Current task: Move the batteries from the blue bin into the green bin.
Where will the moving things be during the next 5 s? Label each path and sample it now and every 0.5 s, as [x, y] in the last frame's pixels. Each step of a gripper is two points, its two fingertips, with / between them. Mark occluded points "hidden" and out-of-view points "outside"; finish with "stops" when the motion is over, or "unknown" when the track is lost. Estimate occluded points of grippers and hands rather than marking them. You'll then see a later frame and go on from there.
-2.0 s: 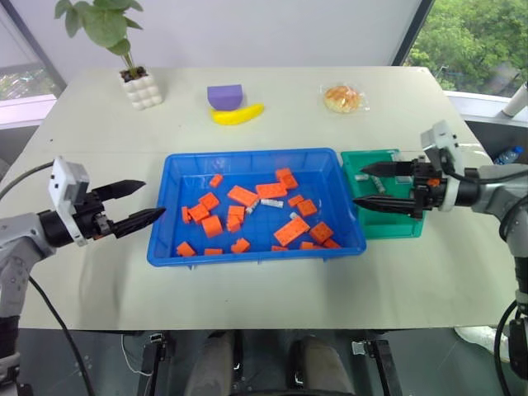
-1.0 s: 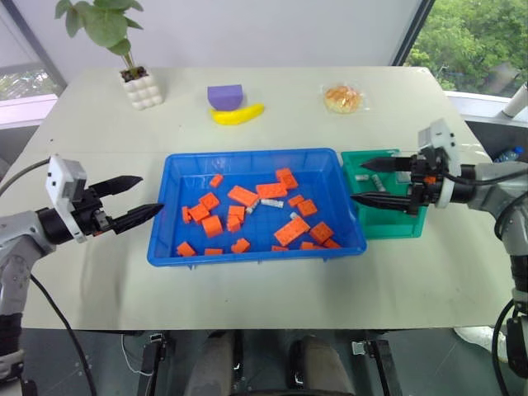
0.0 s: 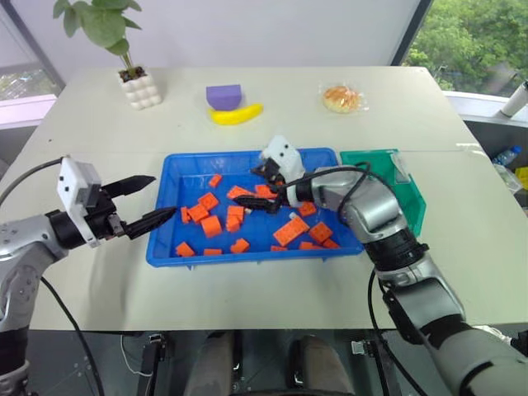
gray battery: [252, 205] [250, 206] [250, 207] hidden hidden [248, 205] [246, 205] [246, 205] [246, 205] [248, 209] [246, 195]
gray battery: hidden hidden hidden hidden hidden [266, 203] [265, 203] hidden hidden [276, 211] [282, 212]
long orange brick: [242, 196] [239, 196] [237, 196] [228, 202] [219, 212] [215, 205] stops
left gripper: [156, 178]/[177, 210] [158, 176]/[182, 205] [158, 174]/[186, 201] [158, 171]/[185, 198] [158, 171]/[186, 197] [159, 168]/[186, 195] [158, 170]/[186, 196] [157, 171]/[186, 196] [156, 170]/[187, 194] stops
right gripper: [250, 171]/[233, 200] [247, 175]/[232, 202] [243, 177]/[233, 201] [229, 183]/[217, 212] [214, 192]/[200, 226] [242, 163]/[253, 205] [233, 185]/[248, 222] [235, 195]/[251, 229] [236, 196]/[251, 229] [243, 207]/[250, 217] [240, 194]/[244, 199]

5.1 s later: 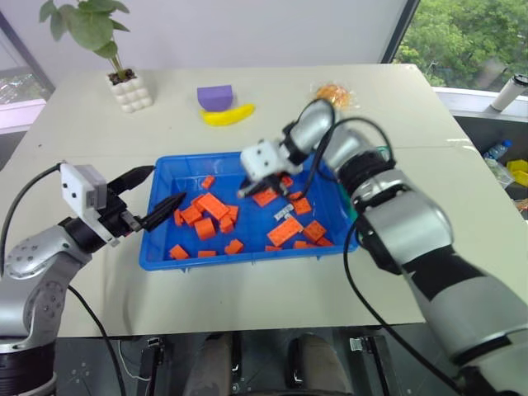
gray battery: [246, 191] [305, 169] [365, 171] [375, 200] [378, 202] hidden hidden hidden hidden hidden hidden
gray battery: [283, 212] [286, 212] [290, 212] [290, 212] [293, 213] [293, 213] [292, 212] [291, 212] [290, 213] [290, 214] [315, 205]
long orange brick: [284, 231] [287, 231] [290, 231] [291, 231] [294, 232] [293, 232] [292, 232] [291, 232] [300, 233] [305, 232] [305, 231]
blue bin: [248, 207] [252, 207] stops
green bin: [375, 191] [379, 193] [383, 194] [383, 194] [388, 196] [387, 196] [386, 196] stops
left gripper: [155, 167]/[186, 192] [189, 173]/[210, 203] [217, 173]/[231, 207] [220, 170]/[236, 203] [201, 165]/[221, 194] [199, 178]/[216, 209] [197, 190]/[212, 224] [197, 199]/[211, 234] [199, 199]/[215, 233] [199, 198]/[215, 232] [206, 191]/[221, 226]
right gripper: [239, 191]/[243, 196] [297, 167]/[301, 174] [362, 164]/[365, 176] [380, 153]/[379, 182] [351, 87]/[327, 116] [328, 126]/[312, 157] [306, 165]/[298, 199] [288, 188]/[284, 222] [292, 193]/[286, 225] [289, 205]/[287, 222] [310, 201]/[311, 208]

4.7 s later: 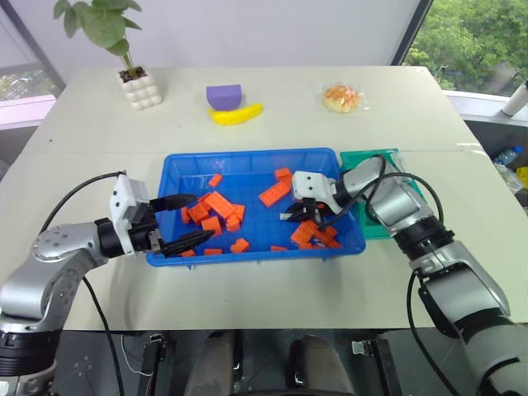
gray battery: hidden hidden [374, 200] [375, 200] [375, 209] [379, 219] [380, 221] [380, 221] [381, 221] [384, 221] [388, 221]
gray battery: [290, 215] [331, 197] [371, 180] [384, 178] [375, 191] [376, 191] hidden hidden hidden hidden hidden
gray battery: hidden hidden [324, 205] [325, 205] [326, 205] [329, 205] [330, 205] [330, 205] [331, 206] stops
long orange brick: [219, 204] [219, 204] [219, 204] [220, 204] [221, 204] [225, 203] [225, 203] [226, 203] [227, 203] [229, 203] [231, 203]
long orange brick: [304, 232] [305, 231] [305, 230] [306, 230] [307, 230] [310, 231] [310, 231] [310, 231] [311, 231] [314, 229] [317, 225]
blue bin: [255, 206] [255, 206] [255, 206] [255, 206] [256, 206] [259, 206] [260, 206] [260, 206] [261, 206] [264, 206] [266, 205]
green bin: [383, 194] [383, 194] [383, 194] [383, 194] [384, 195] [389, 196] [389, 196] [389, 196] [390, 196] [393, 196] [396, 196]
left gripper: [199, 197]/[215, 232] [211, 186]/[225, 222] [223, 175]/[235, 211] [229, 174]/[240, 210] [230, 176]/[241, 212] [227, 179]/[239, 213] [227, 180]/[240, 214] [229, 181]/[245, 214] [231, 180]/[249, 211] [235, 176]/[255, 208] [240, 175]/[261, 207]
right gripper: [285, 212]/[287, 219] [327, 194]/[326, 201] [369, 176]/[365, 182] [389, 169]/[381, 179] [388, 163]/[369, 185] [351, 146]/[325, 168] [334, 168]/[310, 192] [331, 183]/[309, 210] [327, 188]/[310, 215] [325, 186]/[320, 215] [327, 176]/[339, 211]

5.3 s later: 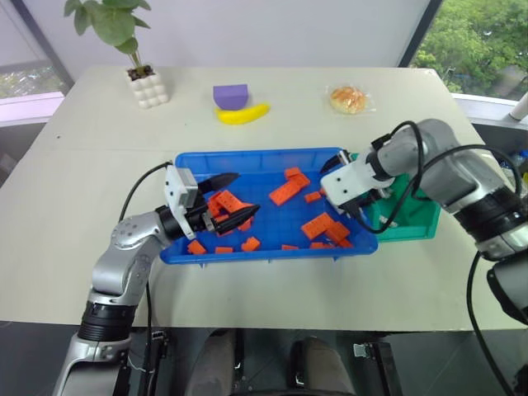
blue bin: [266, 205] [269, 205] [272, 206] [276, 206] stops
left gripper: [239, 175]/[261, 206] [237, 172]/[259, 203] [239, 167]/[262, 197] [242, 161]/[266, 189] [244, 160]/[268, 187] [248, 161]/[271, 188] [248, 161]/[273, 188] [247, 161]/[272, 187] [245, 160]/[271, 186] stops
right gripper: [320, 172]/[343, 211] [313, 186]/[345, 218] [314, 186]/[341, 221] [317, 184]/[338, 223] [324, 186]/[335, 222] [330, 186]/[341, 221] [328, 187]/[339, 220] [325, 189]/[338, 219] [327, 192]/[338, 220] [331, 202]/[339, 222] [331, 208]/[337, 221]

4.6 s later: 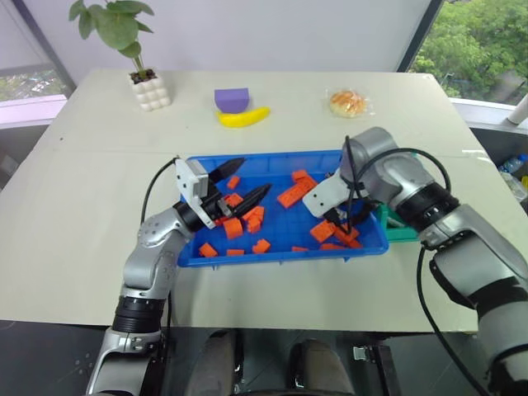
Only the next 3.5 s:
gray battery: [339, 213] [336, 214] [335, 209] [338, 188] [356, 173] [385, 173] [382, 181] [387, 181]
long orange brick: [326, 229] [318, 232] [311, 234] [302, 236] [295, 237] stops
green bin: [405, 198] [401, 197] [398, 196] stops
left gripper: [246, 159]/[271, 185] [243, 157]/[269, 183] [241, 158]/[266, 185] [240, 164]/[261, 194] [241, 167]/[258, 200] [243, 167]/[258, 202] [209, 155]/[231, 185] [127, 123]/[162, 139]
right gripper: [332, 203]/[339, 222] [331, 209]/[337, 220] [332, 206]/[337, 213] [336, 186]/[341, 192] [354, 171]/[359, 176] [381, 169]/[391, 177] [388, 153]/[398, 165] [419, 101]/[412, 108]

